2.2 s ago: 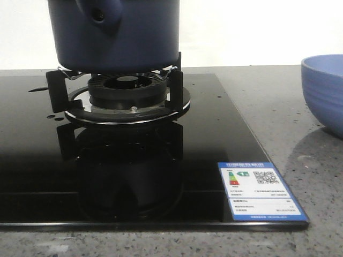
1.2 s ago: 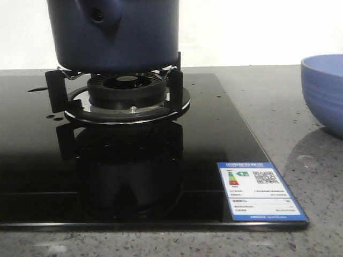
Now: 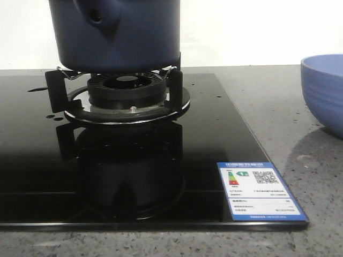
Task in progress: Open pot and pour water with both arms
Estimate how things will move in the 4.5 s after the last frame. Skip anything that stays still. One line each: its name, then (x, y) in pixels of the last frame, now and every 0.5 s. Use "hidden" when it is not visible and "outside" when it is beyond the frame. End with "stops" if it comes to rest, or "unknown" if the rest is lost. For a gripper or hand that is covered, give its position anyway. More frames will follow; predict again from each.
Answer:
light blue bowl: (325, 92) (325, 92) (325, 92) (325, 92) (325, 92) (321, 56) (315, 6) hidden hidden hidden

